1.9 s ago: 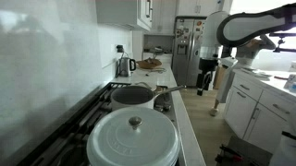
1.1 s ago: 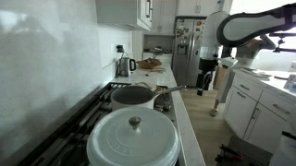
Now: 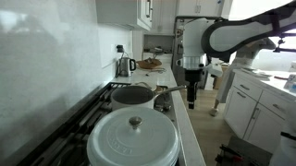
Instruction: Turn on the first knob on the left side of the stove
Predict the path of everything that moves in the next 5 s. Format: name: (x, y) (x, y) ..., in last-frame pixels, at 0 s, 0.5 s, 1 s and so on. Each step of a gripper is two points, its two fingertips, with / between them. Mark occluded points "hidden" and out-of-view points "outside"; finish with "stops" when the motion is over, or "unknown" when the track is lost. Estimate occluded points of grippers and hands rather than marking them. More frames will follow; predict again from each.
gripper: (193, 99)/(191, 108) (183, 104)/(183, 114) (176, 111)/(178, 122) (172, 115)/(176, 126) (172, 120)/(176, 131) (171, 123)/(176, 134) (171, 126)/(175, 135) (172, 129)/(174, 134) (172, 129)/(173, 131) stops

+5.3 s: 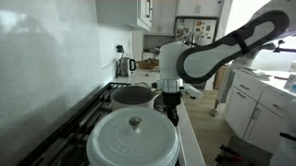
gripper: (171, 129)/(172, 132) (171, 129)/(173, 131) (171, 129)/(173, 131) (170, 129)/(173, 130) (170, 129)/(173, 130) (170, 129)/(173, 130) (169, 128)/(180, 131) (165, 122)/(181, 125) (163, 118)/(179, 121) (165, 109)/(180, 113) (169, 100)/(181, 107)

